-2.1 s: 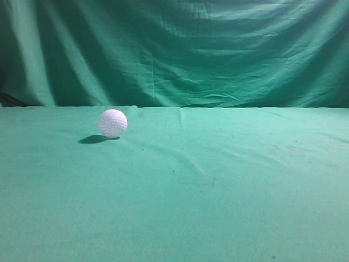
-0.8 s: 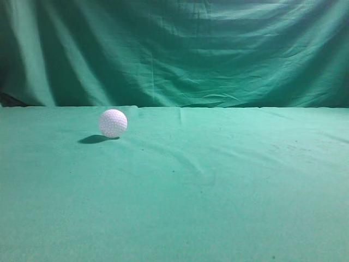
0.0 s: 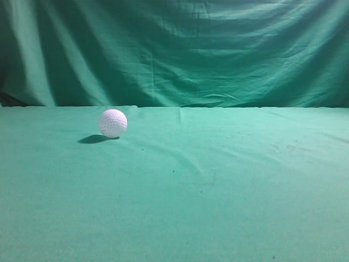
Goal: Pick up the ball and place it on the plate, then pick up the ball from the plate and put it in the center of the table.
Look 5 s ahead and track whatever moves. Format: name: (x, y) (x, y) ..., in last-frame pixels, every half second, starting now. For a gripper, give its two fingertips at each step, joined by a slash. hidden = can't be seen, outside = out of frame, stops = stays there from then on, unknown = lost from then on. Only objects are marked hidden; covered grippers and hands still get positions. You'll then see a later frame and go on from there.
white dimpled ball: (113, 123) (113, 123) (113, 123) (113, 123) (112, 123) (111, 123) (84, 83) hidden hidden hidden hidden
left gripper: outside outside (43, 55)/(54, 51) (86, 92)/(123, 86) (97, 106)/(126, 104) (106, 119)/(126, 122) (78, 81)/(100, 82) outside outside outside outside

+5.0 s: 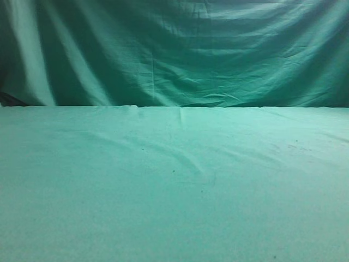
white dimpled ball: hidden hidden (0, 123) (100, 128) (200, 137) (297, 146) (348, 149) hidden hidden hidden hidden
right gripper: outside outside outside outside outside outside outside outside outside (341, 131)/(348, 130) (341, 143)/(348, 142)

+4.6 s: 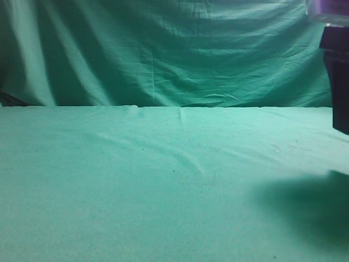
white dimpled ball: hidden hidden hidden hidden (256, 17) (192, 67) (128, 118) (129, 121) stops
right gripper: (341, 131)/(348, 130) (341, 145)/(348, 144) (342, 159)/(348, 157) (289, 92)/(311, 88) (236, 24)/(274, 19) (174, 76)/(207, 72) (113, 128)/(141, 124) (102, 71)/(139, 70) outside outside outside

